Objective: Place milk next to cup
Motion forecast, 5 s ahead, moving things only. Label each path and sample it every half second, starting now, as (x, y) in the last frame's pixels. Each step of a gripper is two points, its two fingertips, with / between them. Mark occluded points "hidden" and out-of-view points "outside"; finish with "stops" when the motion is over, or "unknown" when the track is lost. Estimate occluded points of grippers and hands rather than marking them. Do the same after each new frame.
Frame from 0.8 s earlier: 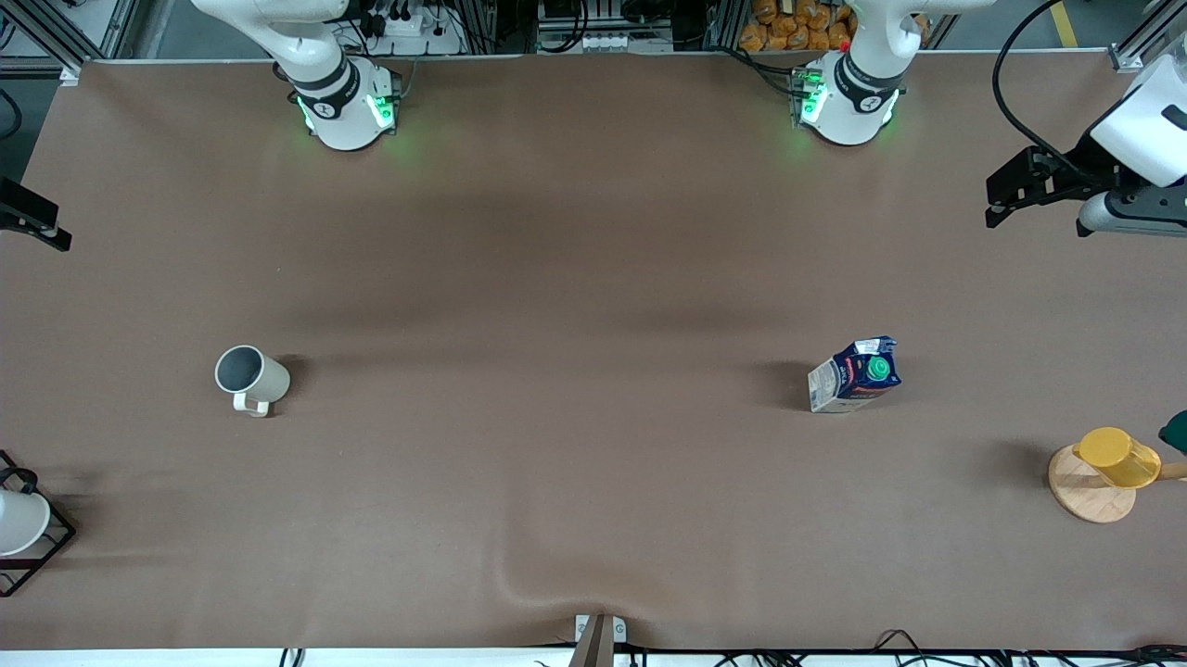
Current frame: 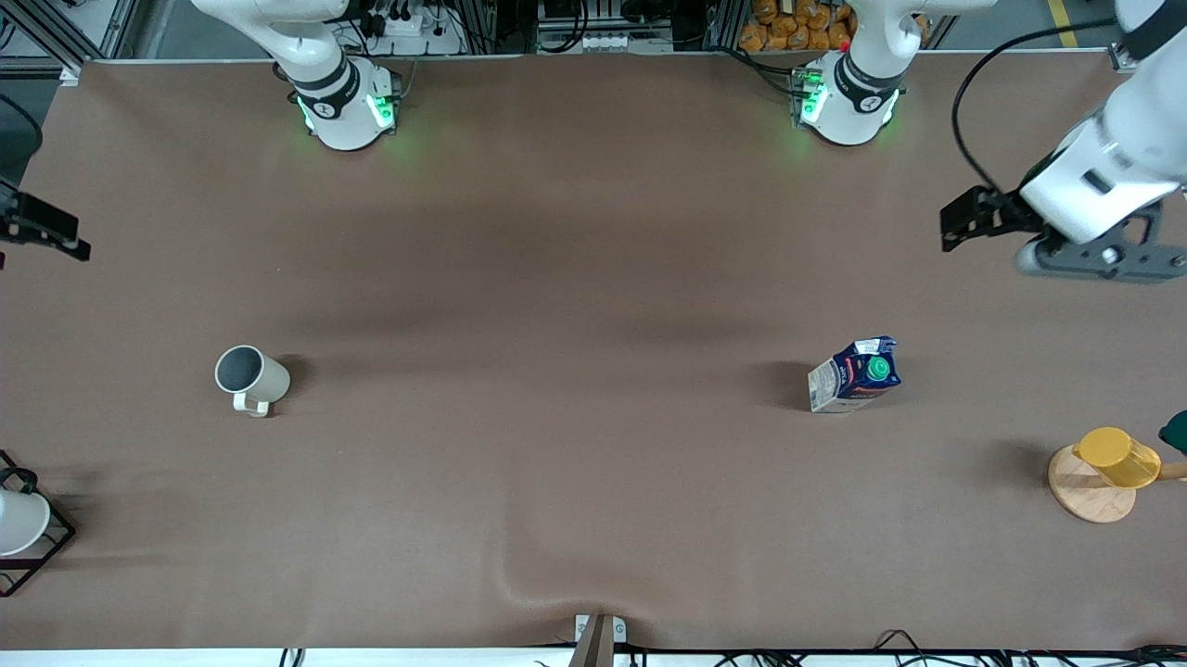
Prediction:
light grey mug: (252, 378) (252, 378) (252, 378) (252, 378) (256, 377) (275, 372) (380, 356) (515, 356) (573, 364) (601, 371) (601, 371)
blue and white milk carton: (855, 376) (855, 376) (855, 376) (855, 376) (855, 376) (855, 376) (855, 376) (855, 378) (860, 387) (846, 389) (766, 362)
robot's left gripper: (946, 247)/(1024, 253) (907, 325)/(977, 325) (845, 376)/(905, 373) (839, 376)/(897, 373) (841, 376)/(898, 371) (844, 376)/(902, 371) (834, 369)/(890, 362) (848, 368)/(870, 365) (869, 383)/(888, 380) (853, 380)/(872, 378) (771, 344)/(791, 344)
robot's right gripper: (6, 263)/(85, 254) (56, 333)/(121, 330) (131, 367)/(184, 364) (186, 374)/(229, 373) (219, 374)/(233, 373) (235, 367)/(237, 367) (347, 341)/(349, 342) (497, 337)/(498, 338) (563, 349)/(564, 351) (587, 350)/(592, 354) (519, 334)/(555, 365)

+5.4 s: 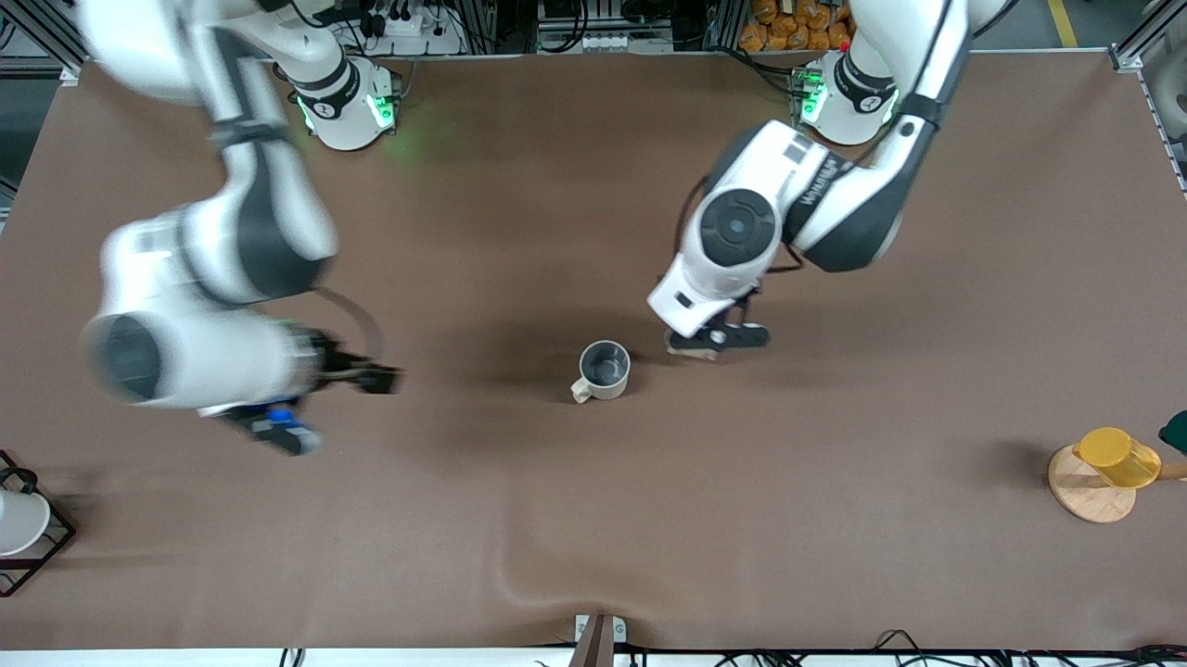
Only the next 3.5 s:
blue and white milk carton: (695, 326) (649, 311) hidden hidden hidden hidden (601, 315) (601, 315)
robot's left gripper: (695, 299)/(714, 298) (620, 279)/(638, 277) (594, 287)/(612, 284) (602, 297)/(620, 294) (587, 306)/(621, 301) (568, 295)/(624, 289) (694, 337)/(758, 319) (915, 337)/(988, 327)
robot's right gripper: (347, 348)/(400, 374) (153, 373)/(208, 379) (57, 349)/(116, 347) (62, 279)/(127, 281) (53, 267)/(124, 269) (15, 255)/(92, 256) (35, 254)/(109, 254) (41, 256)/(115, 256)

